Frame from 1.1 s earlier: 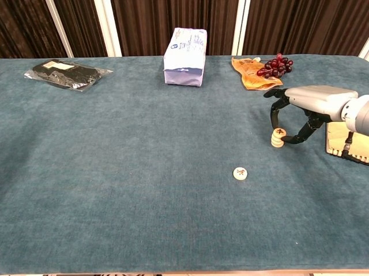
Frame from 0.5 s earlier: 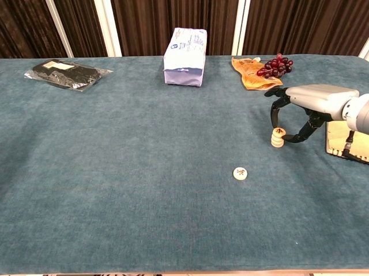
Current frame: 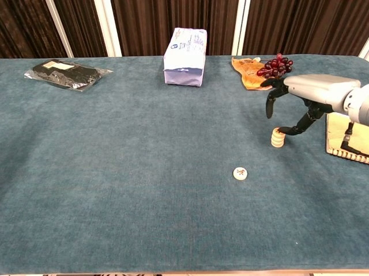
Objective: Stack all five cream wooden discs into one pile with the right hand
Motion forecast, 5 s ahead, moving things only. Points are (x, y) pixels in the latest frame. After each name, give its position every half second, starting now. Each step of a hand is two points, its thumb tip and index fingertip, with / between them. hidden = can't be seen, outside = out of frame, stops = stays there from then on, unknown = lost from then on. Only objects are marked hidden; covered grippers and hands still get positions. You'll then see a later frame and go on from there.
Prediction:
cream wooden disc with red character: (240, 174) (240, 174) (240, 174) (240, 174) (240, 174) (240, 174) (240, 174) (241, 175) (242, 175) (246, 166) (260, 142)
right robot hand: (280, 130)/(269, 117) (265, 140)/(247, 120) (252, 161)/(233, 140) (246, 176)/(227, 155) (249, 180)/(233, 163) (249, 181)/(237, 166) (247, 180)/(237, 166) (246, 181)/(238, 168) (247, 181)/(239, 169) (250, 172)/(243, 160) (265, 148)/(257, 136)

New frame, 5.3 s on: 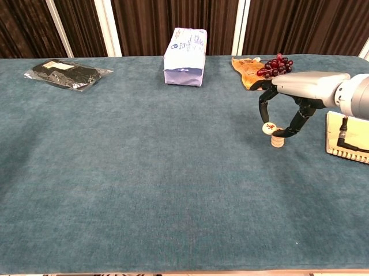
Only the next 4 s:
cream wooden disc with red character: (269, 128) (275, 127) (279, 129) stops
right robot hand: (274, 133)/(266, 121) (279, 132)/(272, 121) (283, 133)/(276, 122) (285, 135)/(278, 124) (285, 133)/(278, 122) (285, 134)/(277, 123) (286, 133)/(275, 120) (307, 103)/(287, 77) outside

